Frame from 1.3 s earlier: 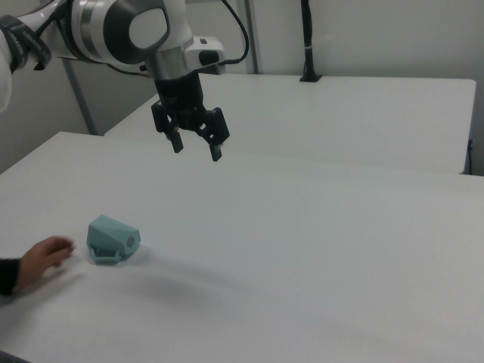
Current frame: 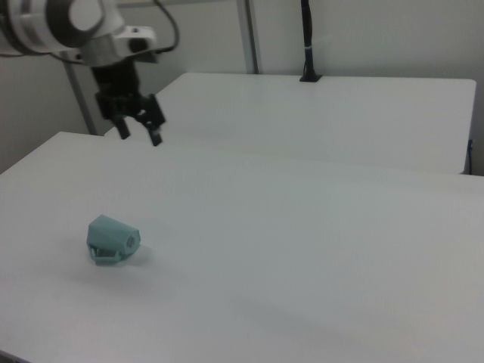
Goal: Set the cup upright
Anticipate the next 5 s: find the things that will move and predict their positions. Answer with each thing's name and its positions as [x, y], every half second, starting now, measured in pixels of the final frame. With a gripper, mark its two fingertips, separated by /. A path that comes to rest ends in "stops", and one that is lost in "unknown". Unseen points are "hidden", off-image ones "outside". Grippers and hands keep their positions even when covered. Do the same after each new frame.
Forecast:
teal hexagonal mug: [113, 239] [113, 239] [113, 239] [113, 239] [113, 239] [113, 239] [113, 239] [114, 239] [118, 236] [129, 219] [141, 203]
gripper: [156, 142]/[128, 136] [123, 157]/[105, 159] [95, 164]/[83, 173] [88, 182]/[80, 193] [90, 196]/[84, 209] [98, 214]/[93, 228] [106, 226]/[102, 238] [114, 223]/[114, 226] [115, 224]/[115, 227] [120, 211]/[120, 212] [136, 186]/[135, 187]

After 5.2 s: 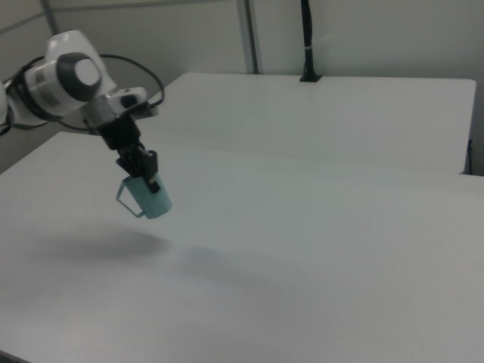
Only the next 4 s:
teal hexagonal mug: [146, 196] [169, 209] [193, 223] [198, 229] [198, 233] [198, 236] stops
gripper: [156, 190]/[154, 190] [190, 207]/[188, 206] [214, 223]/[212, 222] [215, 231]/[213, 230] [215, 239]/[213, 239] [223, 238]/[205, 231] [224, 206]/[196, 196] [230, 147]/[198, 137] [226, 152]/[189, 143]

